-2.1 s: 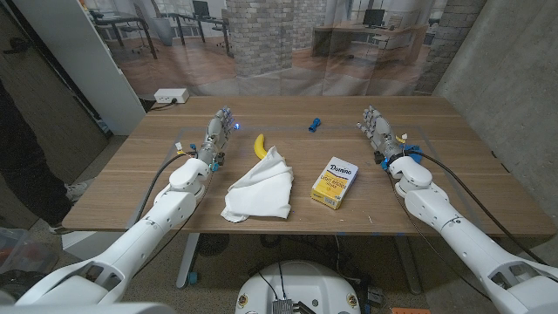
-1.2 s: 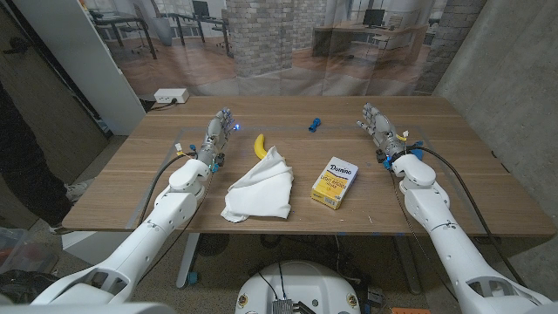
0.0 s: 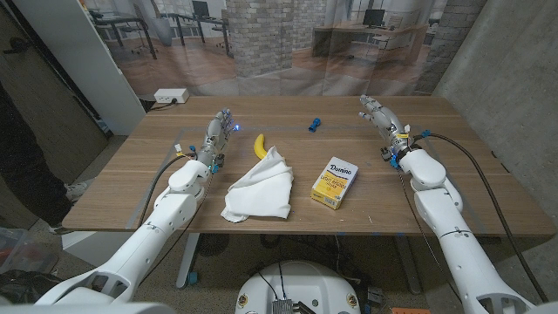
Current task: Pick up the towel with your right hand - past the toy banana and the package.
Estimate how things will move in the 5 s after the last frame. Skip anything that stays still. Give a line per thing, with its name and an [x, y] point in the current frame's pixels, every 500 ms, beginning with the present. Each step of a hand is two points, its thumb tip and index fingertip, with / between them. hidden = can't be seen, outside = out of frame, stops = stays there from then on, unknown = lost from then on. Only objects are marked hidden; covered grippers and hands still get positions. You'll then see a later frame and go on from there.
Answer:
right robot hand: [359, 113]/[362, 97] [357, 107]/[358, 90] [350, 93]/[353, 84] [345, 89]/[348, 77] [339, 86]/[342, 71] [332, 83]/[336, 66] [326, 83]/[331, 63] [321, 85]/[325, 61] [314, 89]/[318, 63] [306, 96]/[308, 68] [299, 103]/[299, 73]

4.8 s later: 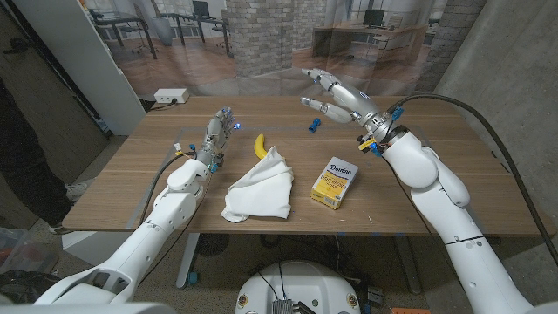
right robot hand: [302, 100]/[303, 71] [294, 108]/[293, 77] [285, 117]/[282, 86] [280, 126]/[276, 96] [276, 135]/[270, 106] [271, 144]/[265, 116] [269, 151]/[262, 124] [267, 157]/[260, 132] [266, 162]/[258, 139] [265, 167]/[257, 144] [265, 172]/[256, 150]

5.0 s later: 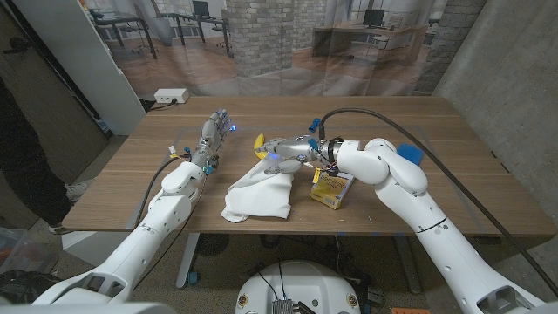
white towel: [261, 188] [261, 188] [261, 188] [261, 189] [261, 189] [261, 190] [262, 191] [264, 192] [269, 194] [274, 197] [274, 196]
right robot hand: [265, 172]/[256, 150] [266, 175]/[257, 154] [267, 180]/[259, 158] [269, 184]/[259, 162] [271, 188]/[260, 165] [272, 190]/[260, 166] [274, 192]/[258, 169] [278, 193]/[258, 174] [281, 193]/[264, 179] [282, 188]/[270, 181] [281, 182]/[270, 177]

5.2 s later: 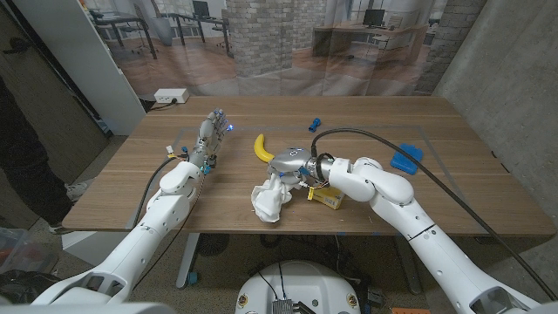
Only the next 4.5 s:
white towel: [272, 195] [268, 190] [266, 184] [266, 179] [266, 172] [267, 165] [267, 159] [267, 154] [269, 148] [271, 143]
right robot hand: [280, 181]/[269, 175] [278, 175]/[268, 172] [278, 170]/[267, 167] [279, 165]/[267, 161] [280, 158]/[268, 154] [281, 152]/[269, 148] [282, 146]/[269, 142] [284, 141]/[270, 136] [286, 134]/[272, 130] [288, 130]/[275, 124]

